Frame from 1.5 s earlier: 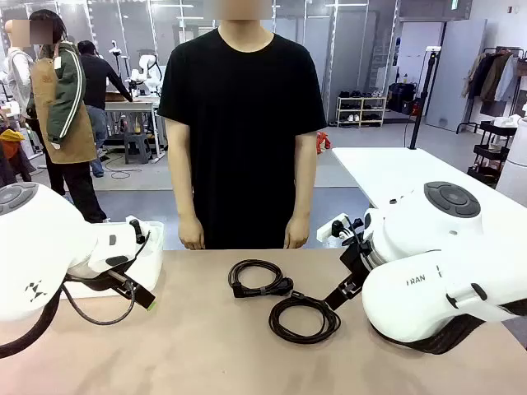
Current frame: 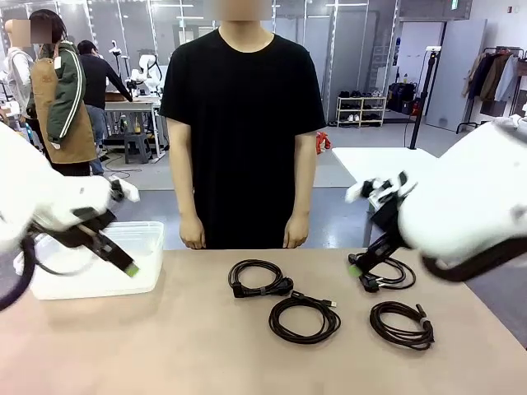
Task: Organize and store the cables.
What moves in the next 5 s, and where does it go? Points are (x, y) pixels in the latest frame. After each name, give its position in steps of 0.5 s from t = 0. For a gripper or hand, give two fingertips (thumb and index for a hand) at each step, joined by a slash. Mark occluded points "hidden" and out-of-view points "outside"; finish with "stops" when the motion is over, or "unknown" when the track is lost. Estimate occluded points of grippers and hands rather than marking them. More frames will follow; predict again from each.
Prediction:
coiled black power cord: (382, 272) (382, 272) (382, 272) (382, 272) (382, 272) (369, 250) (346, 215) (324, 180) (324, 165) (339, 165) (347, 168)
small grey cable tie: hidden hidden hidden (393, 202) (393, 202) (393, 202) (393, 202) (393, 202) (393, 202) (393, 202) (387, 189)
hand on the left: (203, 245)/(198, 250) (204, 245)/(200, 249) (205, 244)/(201, 248) (207, 244)/(203, 248) (216, 235)/(211, 239) (241, 219)/(239, 225) (278, 196)/(280, 206) (315, 174)/(322, 187) (350, 176)/(358, 186) (384, 195)/(390, 197) (386, 188)/(390, 192)
hand on the right: (285, 245)/(290, 249) (285, 244)/(290, 248) (285, 242)/(290, 246) (292, 239)/(298, 241) (334, 262)/(344, 262) (342, 249)/(353, 248) (328, 211)/(338, 212) (314, 172)/(323, 175) outside outside outside
robot's left gripper: (134, 272)/(112, 255) (29, 250)/(28, 228) outside outside outside outside outside (82, 246)/(86, 214) (178, 266)/(184, 233) (236, 271)/(235, 242) (265, 275)/(258, 250)
robot's right gripper: (378, 252)/(355, 271) (464, 225)/(453, 244) outside outside stops

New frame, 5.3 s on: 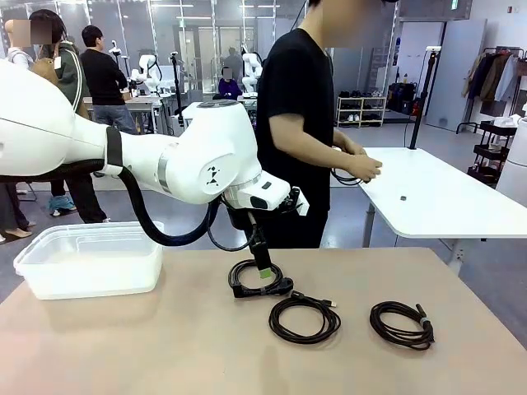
coiled black power cord: (259, 279) (259, 279) (259, 279) (259, 279) (259, 279) (259, 280) (263, 270) (256, 239) (250, 233) (245, 234) (197, 214)
coiled black power cord: (349, 170) (324, 171) (295, 182) (297, 177) (317, 167) (318, 163) (305, 158) (297, 158) (293, 160) (294, 159) (301, 158)
small grey cable tie: (378, 168) (338, 163) (297, 170) (303, 162) (313, 148) (316, 148) (307, 142) (297, 142) (295, 144) (299, 142) (303, 136)
hand on the left: (380, 165)/(380, 172) (338, 158)/(337, 165) (293, 167)/(293, 173) (301, 158)/(301, 165) (311, 146)/(310, 152) (313, 146)/(311, 152) (306, 139)/(301, 150) (295, 141)/(291, 148) (292, 143)/(288, 149) (298, 145)/(294, 150) (301, 142)/(302, 140)
hand on the right: (355, 156)/(362, 162) (338, 158)/(342, 166) (303, 166)/(313, 174) (306, 160)/(313, 169) (321, 151)/(328, 159) (321, 145)/(326, 153) (313, 137)/(316, 145) (307, 138)/(309, 145) (301, 140)/(304, 148) (303, 142)/(305, 151) (308, 140)/(307, 150)
robot's left gripper: (266, 275)/(259, 250) (268, 279)/(260, 254) (273, 292)/(263, 272) (269, 294)/(260, 276) (267, 301)/(264, 293) (267, 295)/(266, 293) (268, 293)/(266, 289) (263, 248)/(262, 244) (252, 247)/(251, 243) (253, 248)/(252, 245) (202, 224)/(203, 220)

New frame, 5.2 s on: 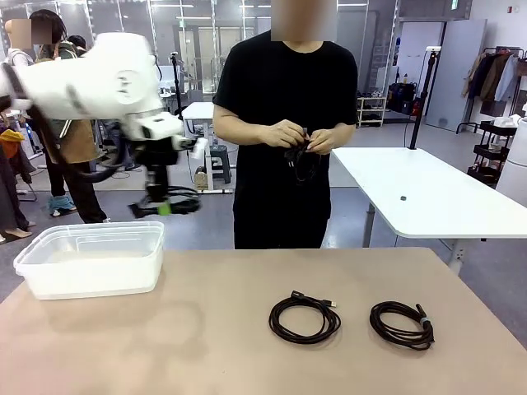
coiled black power cord: (166, 202) (104, 228) (98, 247) (97, 255) (97, 270) stops
coiled black power cord: (304, 159) (307, 157) (306, 159) (302, 161) (300, 166) (300, 169) (310, 171) (321, 174) (326, 187) (321, 203) (325, 221)
small grey cable tie: (305, 133) (308, 136) (309, 141) (305, 144) (301, 152) (302, 156) (313, 159) (323, 168) (322, 185) (313, 204) (314, 221)
hand on the left: (301, 138)/(305, 134) (306, 135)/(310, 143) (306, 140)/(306, 147) (304, 140)/(303, 148) (303, 144)/(300, 156) (301, 150)/(299, 157) (313, 154)/(311, 163) (322, 165)/(320, 173) (316, 183)/(313, 194) (307, 199)/(304, 211) (308, 217)/(307, 228)
hand on the right: (310, 138)/(307, 149) (312, 137)/(310, 146) (310, 137)/(310, 145) (306, 139)/(306, 147) (304, 149)/(301, 157) (305, 154)/(302, 163) (315, 157)/(313, 164) (328, 166)/(330, 173) (337, 183)/(343, 192) (340, 199)/(341, 206) (338, 214)/(344, 224)
robot's left gripper: (164, 215)/(166, 212) (104, 240)/(106, 236) (97, 262)/(99, 258) (95, 263)/(98, 249) (96, 250)/(98, 236) (96, 249)/(97, 234) (96, 250)/(97, 235) (97, 245)/(98, 230) (78, 212)/(72, 201) (6, 265)/(5, 246) outside

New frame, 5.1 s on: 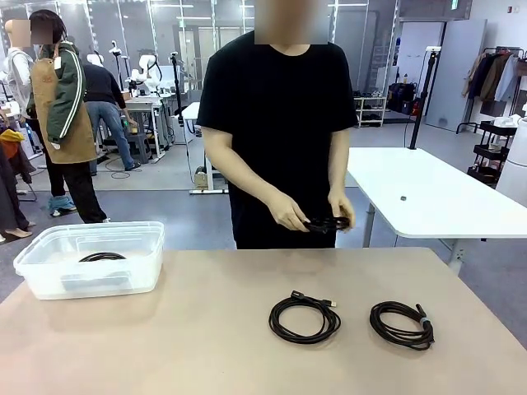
coiled black power cord: (326, 225) (359, 273) stops
small grey cable tie: (315, 225) (337, 270) (336, 276) stops
hand on the left: (309, 221)/(308, 231) (341, 266)/(333, 276) (308, 254)/(302, 261) (253, 248)/(246, 255) (245, 243)/(240, 247) (254, 229)/(250, 233) (246, 226)/(243, 230) (227, 227)/(223, 231) (198, 228)/(195, 232) (201, 229)/(198, 234) (209, 230)/(205, 235)
hand on the right: (338, 217)/(345, 228) (361, 222)/(368, 240) (351, 226)/(356, 233) (339, 229)/(341, 235) (332, 239)/(337, 244) (341, 229)/(342, 235) (329, 228)/(330, 235) (308, 226)/(309, 233) (275, 230)/(276, 237) (277, 229)/(279, 236) (284, 229)/(287, 235)
robot's right gripper: outside outside outside (521, 238)/(501, 257) (429, 232)/(405, 249) (403, 237)/(378, 255) (403, 238)/(379, 255) (402, 238)/(377, 255) (386, 246)/(357, 257) (371, 252)/(342, 260) (363, 254)/(334, 263)

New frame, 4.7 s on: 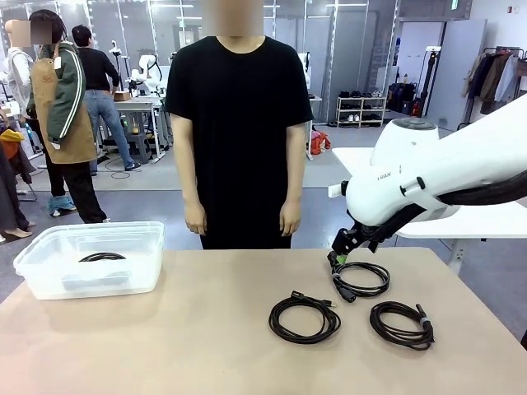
coiled black power cord: (359, 277) (359, 277) (359, 277) (359, 277) (359, 277) (359, 277) (358, 277) (356, 276) (355, 276) (355, 259) (387, 244)
small grey cable tie: (336, 276) (336, 276) (336, 276) (336, 276) (336, 276) (336, 276) (336, 276) (335, 276) (335, 276) (337, 257) hidden
hand on the left: (205, 230)/(202, 235) (211, 230)/(208, 235) (217, 230)/(214, 235) stops
hand on the right: (281, 229)/(283, 235) (287, 228)/(289, 235) (293, 228)/(294, 235) stops
robot's right gripper: (370, 251)/(341, 260) (361, 258)/(332, 266) (354, 271)/(324, 278) (352, 275)/(322, 281) (348, 275)/(320, 281) (346, 276)/(318, 281) (338, 279)/(325, 281) (337, 279)/(328, 281) (334, 278)/(331, 279) (334, 259)/(328, 260) (371, 244)/(366, 244)

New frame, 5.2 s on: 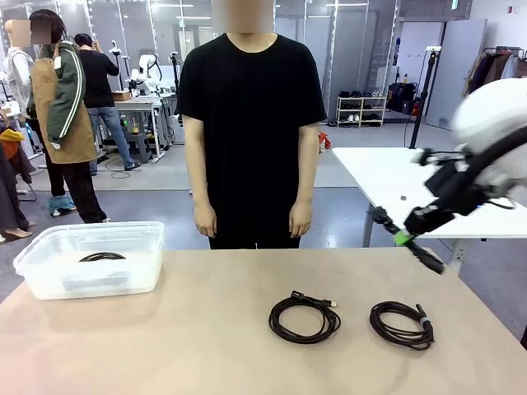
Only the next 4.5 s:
coiled black power cord: (408, 240) (469, 251) (490, 254) (477, 251) (441, 243) (336, 224) (265, 214) (229, 212) (192, 210) (178, 210)
coiled black USB cable: (305, 318) (305, 318) (302, 296) (309, 255) (337, 237) (324, 222) (327, 208) (348, 193) (368, 177) (358, 164)
small grey cable tie: (403, 198) (403, 198) (403, 198) (403, 198) (403, 198) (403, 198) (400, 199) (394, 201) (388, 203) (354, 187)
hand on the left: (215, 232)/(212, 237) (210, 220)/(207, 225) (215, 215)/(212, 220) (229, 224)/(224, 228) (250, 234)/(246, 238) (256, 240)/(252, 244) (283, 233)/(279, 238) (326, 219)/(323, 224) (369, 205)/(368, 210) (351, 175)/(356, 186)
hand on the right: (290, 230)/(291, 237) (286, 258)/(293, 269) (283, 270)/(297, 283) (290, 242)/(305, 250) (328, 232)/(336, 237) (320, 216)/(324, 223) (322, 200)/(328, 207) (338, 185)/(348, 190) (353, 169)/(368, 174) (349, 157)/(358, 165)
robot's right gripper: (402, 241)/(398, 242) (469, 251)/(467, 250) (491, 255)/(490, 256) (489, 254)/(488, 254) (446, 247)/(445, 248) (329, 222)/(327, 224) (223, 211)/(219, 214) (175, 212)/(171, 214) stops

